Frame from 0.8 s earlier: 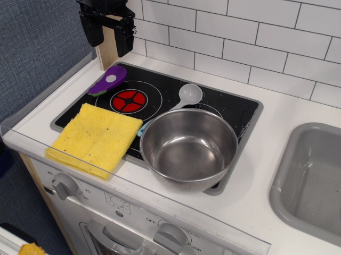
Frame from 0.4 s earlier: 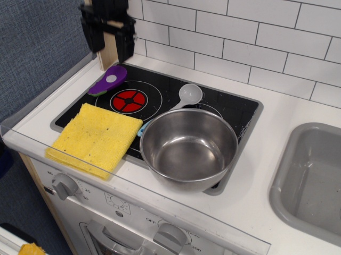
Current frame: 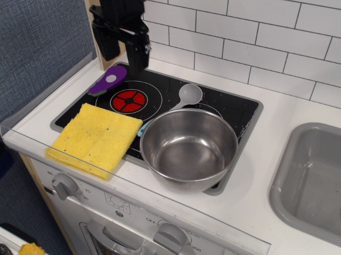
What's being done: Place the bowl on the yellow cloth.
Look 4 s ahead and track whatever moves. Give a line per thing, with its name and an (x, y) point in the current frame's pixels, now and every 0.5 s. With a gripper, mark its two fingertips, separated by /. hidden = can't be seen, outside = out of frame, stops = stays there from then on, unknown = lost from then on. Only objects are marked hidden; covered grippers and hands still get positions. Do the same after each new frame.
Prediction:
steel bowl: (189, 150) (189, 150) (189, 150) (193, 152) (192, 134) (126, 92) (102, 104) (94, 117) (91, 118)
black robot gripper: (111, 58)/(138, 72) (125, 104)/(153, 124) (135, 141)/(166, 163) (146, 142)/(156, 149) (149, 118)/(155, 122) (87, 83)/(94, 87) (65, 96)/(72, 100) (56, 100)/(68, 105) (48, 85)/(71, 95)

